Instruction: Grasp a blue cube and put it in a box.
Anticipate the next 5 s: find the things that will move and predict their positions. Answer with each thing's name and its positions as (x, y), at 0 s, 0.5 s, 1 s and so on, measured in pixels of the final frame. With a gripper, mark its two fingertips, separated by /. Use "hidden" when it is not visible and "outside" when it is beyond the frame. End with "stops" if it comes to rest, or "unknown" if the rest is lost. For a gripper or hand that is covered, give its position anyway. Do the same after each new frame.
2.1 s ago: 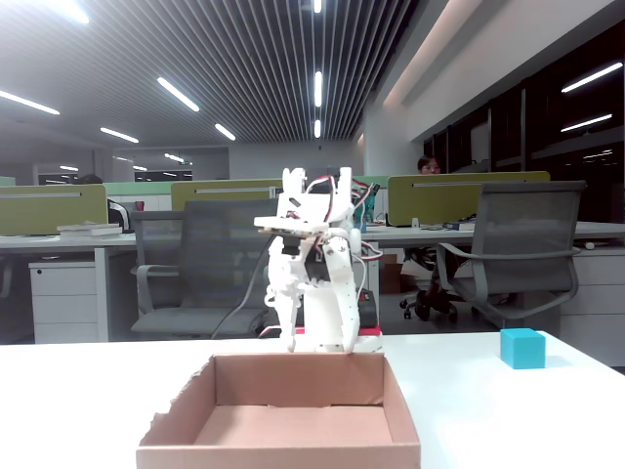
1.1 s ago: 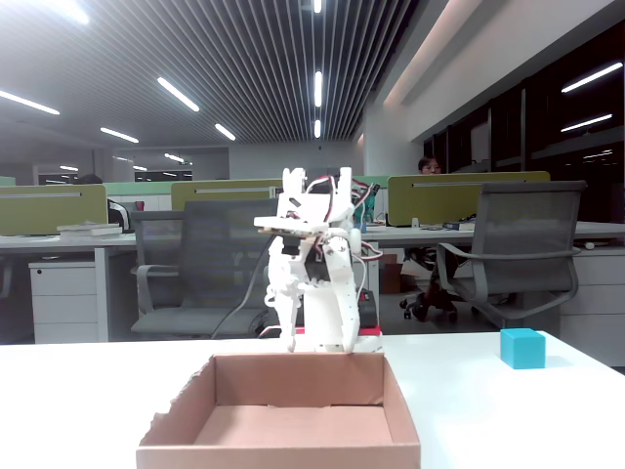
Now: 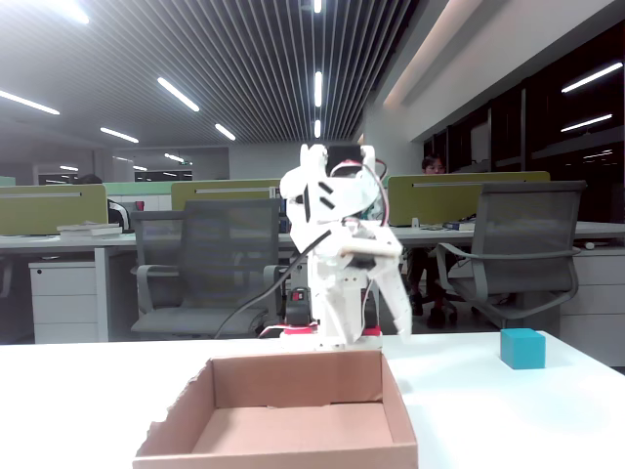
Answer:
blue cube: (522, 349) (522, 349) (522, 349) (522, 349) (522, 349) (522, 349) (522, 349) (524, 350) (526, 351) (530, 354) (536, 350)
gripper: (362, 346)/(376, 344) (422, 268)/(442, 263) (466, 261)/(482, 257) (521, 280)/(530, 276) (535, 330)/(539, 325) (531, 338)/(534, 332) (534, 344)/(537, 338) (522, 353)/(525, 347) (530, 356)/(533, 353) (532, 356)/(532, 355) (540, 350)/(540, 350)

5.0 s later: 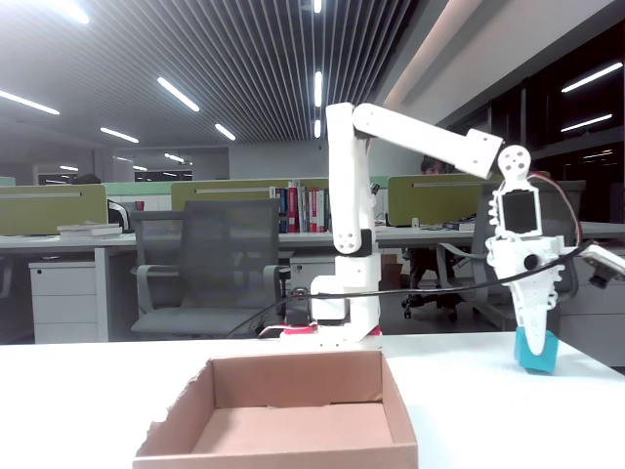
blue cube: (536, 350) (553, 321) (536, 308) (473, 290) (374, 272) (310, 292) (274, 332) (271, 366) (276, 399) (279, 418) (279, 418)
gripper: (540, 350)/(540, 350) (555, 323)/(555, 323) (539, 304)/(539, 304) (471, 283)/(471, 283) (363, 271)/(363, 271) (289, 275)/(289, 275) (266, 324)/(266, 324) (269, 392)/(269, 392) (278, 417)/(278, 417) (280, 422)/(287, 426) (275, 372)/(294, 378)

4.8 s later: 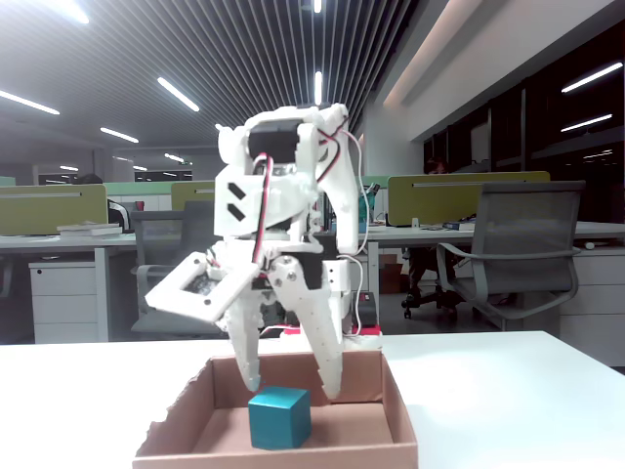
gripper: (276, 401)/(295, 409) (274, 308)/(291, 306) (291, 256)/(301, 250) (308, 302)/(309, 302) (320, 360)/(321, 359) (322, 363)/(323, 363) (322, 365)/(329, 363) stops

